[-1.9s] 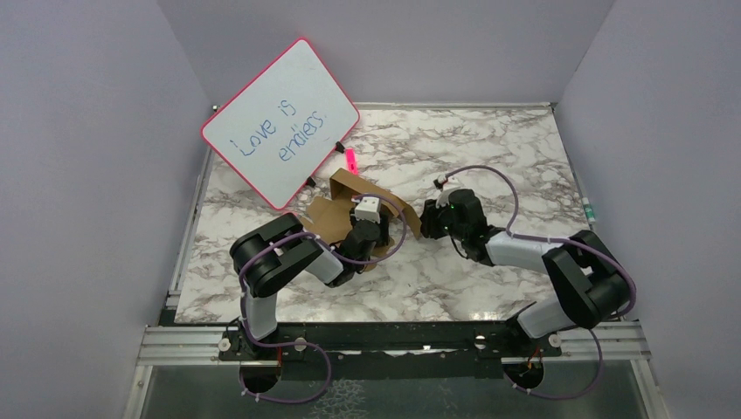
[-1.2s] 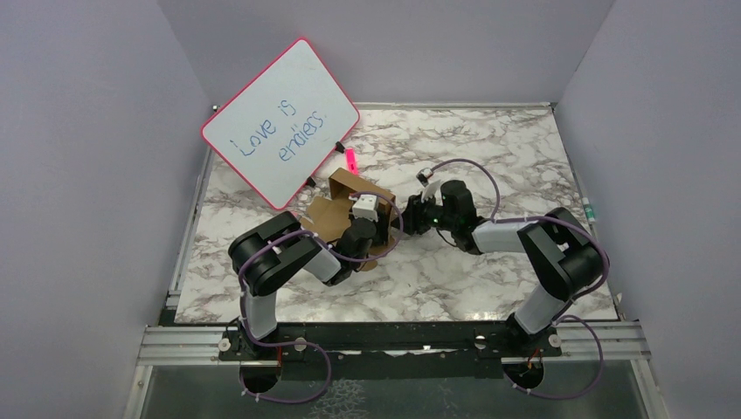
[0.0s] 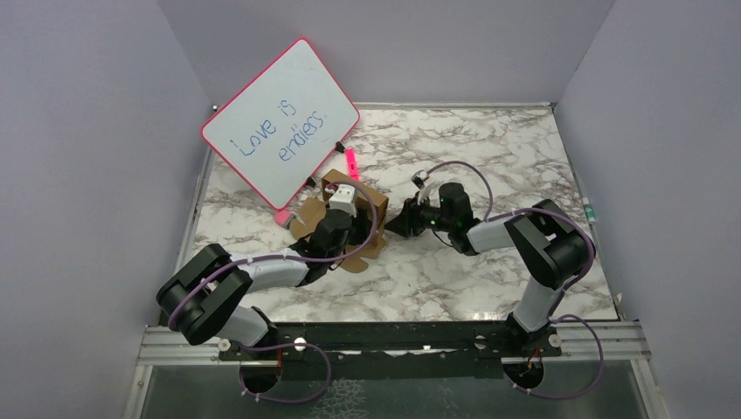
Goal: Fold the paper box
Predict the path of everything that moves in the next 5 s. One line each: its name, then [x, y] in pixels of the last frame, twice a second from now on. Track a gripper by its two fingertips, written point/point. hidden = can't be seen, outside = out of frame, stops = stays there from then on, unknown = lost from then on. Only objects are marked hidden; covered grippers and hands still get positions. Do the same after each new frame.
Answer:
brown cardboard box: [342, 219] [343, 219] [351, 231] [359, 247] [356, 249] [353, 250] [352, 251] [354, 254] [357, 260] [363, 265] [372, 265]
robot's left gripper: [353, 218]/[370, 220] [347, 230]/[363, 231] [366, 246]/[381, 249] [363, 257]/[379, 260] [359, 223]/[380, 228] [338, 198]/[362, 201] [346, 203]/[369, 207] [353, 205]/[374, 209] [360, 208]/[379, 211] stops
robot's right gripper: [385, 226]/[391, 222] [384, 227]/[392, 221] [390, 228]/[398, 221] [392, 228]/[401, 220] [390, 234]/[397, 225] [389, 235]/[397, 226] [385, 232]/[393, 221] [379, 231]/[386, 219] [373, 228]/[381, 215] [370, 228]/[376, 219] [374, 220]/[378, 216]

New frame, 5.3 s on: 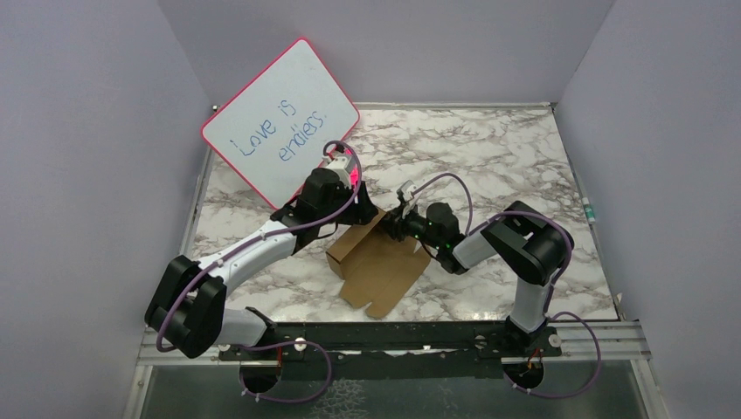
robot's left gripper: [360, 208]/[377, 210] [363, 215]/[375, 216] [365, 216]/[376, 216] [355, 215]/[372, 216] [354, 219]/[375, 224] [357, 220]/[379, 229] [354, 193]/[375, 198] [352, 190]/[377, 195] [353, 193]/[378, 197] [355, 196]/[380, 198] [348, 199]/[375, 203]
robot's right gripper: [375, 219]/[379, 215] [379, 217]/[382, 214] [381, 214]/[383, 212] [381, 222]/[391, 216] [402, 220]/[428, 212] [432, 225]/[461, 222] [432, 226]/[461, 224] stops

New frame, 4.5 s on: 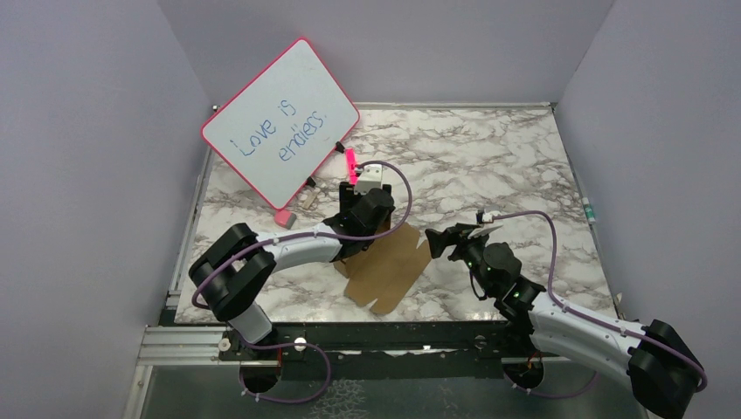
brown cardboard box: [381, 258] [380, 263] [380, 263] [380, 263] [377, 256] [370, 249] [367, 242] [370, 237] [373, 232] [376, 236] [376, 241]
robot's left gripper: [352, 198]/[378, 199] [347, 199]/[374, 204] [348, 219]/[376, 230] [350, 224]/[373, 238] [353, 225]/[358, 228] [338, 219]/[342, 221] [339, 220]/[343, 221] [341, 219]/[351, 222] [321, 202]/[348, 206] [281, 194]/[312, 196] [297, 215]/[325, 214]
robot's right gripper: [428, 228]/[456, 223] [428, 228]/[455, 223] [427, 229]/[455, 224] [427, 229]/[455, 223] [428, 228]/[456, 222] [418, 225]/[443, 221] [398, 232]/[416, 232] [401, 226]/[402, 226] [392, 204]/[392, 204] [381, 196]/[381, 195] [387, 207]/[388, 206]

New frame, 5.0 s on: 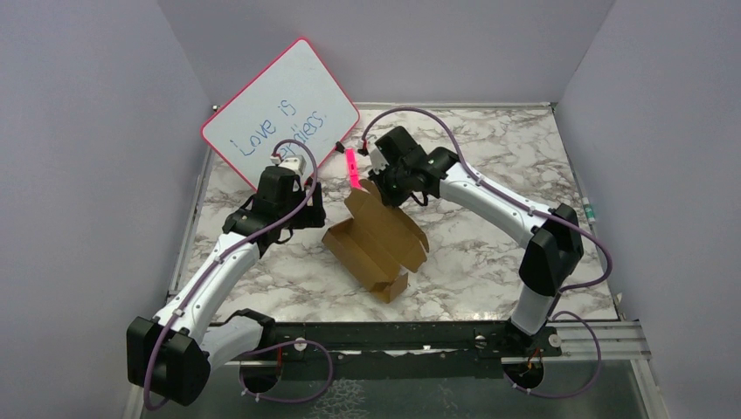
brown cardboard box: [376, 241] [379, 238] [391, 229] [391, 221] [391, 220] [391, 220] [391, 220] [389, 219] [389, 219] [389, 219] [381, 212]
robot's left gripper: [295, 213]/[324, 213] [303, 219]/[330, 217] [310, 226]/[335, 221] [315, 236]/[338, 229] [322, 225]/[344, 218] [334, 222]/[352, 216] [338, 224]/[354, 220] [346, 228]/[356, 226] stops
robot's right gripper: [384, 203]/[385, 203] [387, 203]/[388, 203] [375, 196]/[377, 192] [379, 200]/[386, 185] [435, 218]/[457, 213] [442, 244]/[454, 248] [431, 249]/[441, 254] [422, 241]/[430, 244] [429, 235]/[438, 240] [421, 243]/[432, 250] [412, 238]/[421, 241]

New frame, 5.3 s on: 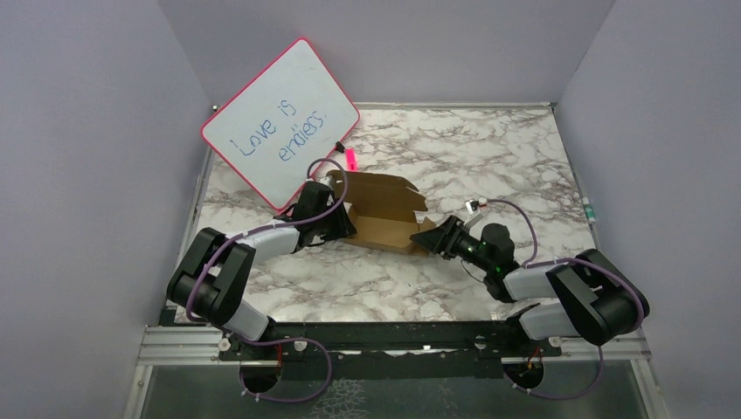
brown cardboard box: [381, 213] [375, 214] [372, 221] stops
robot's left gripper: [348, 231]/[356, 230] [344, 243]/[351, 242] [330, 245]/[343, 242] [363, 233]/[377, 232] [375, 240]/[387, 240] stops
robot's right gripper: [411, 236]/[420, 239] [405, 228]/[415, 229] [403, 235]/[413, 234] [402, 233]/[413, 232] [403, 234]/[415, 233] [404, 229]/[417, 230] [407, 227]/[420, 229] [408, 226]/[418, 228] [410, 229]/[417, 230] [413, 228]/[420, 230] [429, 229]/[436, 232]

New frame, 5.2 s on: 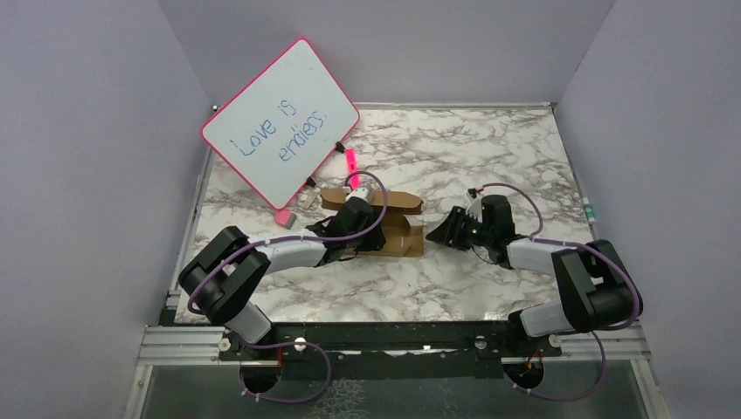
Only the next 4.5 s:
brown cardboard box: [375, 222] [374, 222] [374, 221] [374, 221] [371, 222] [368, 224] [364, 228] stops
robot's left gripper: [373, 240]/[385, 240] [374, 239]/[386, 239] [375, 239]/[386, 239] [377, 239]/[387, 239] [378, 241]/[389, 241] [376, 240]/[389, 240] [348, 237]/[370, 235] [328, 262]/[348, 255] [328, 267]/[348, 260] [333, 262]/[352, 256]
robot's right gripper: [428, 236]/[435, 239] [417, 238]/[422, 242] [412, 237]/[417, 241] [406, 231]/[412, 234] [398, 232]/[406, 235] [399, 231]/[403, 231] [405, 236]/[409, 235] [407, 236]/[408, 235] [404, 222]/[405, 221] [402, 226]/[405, 224]

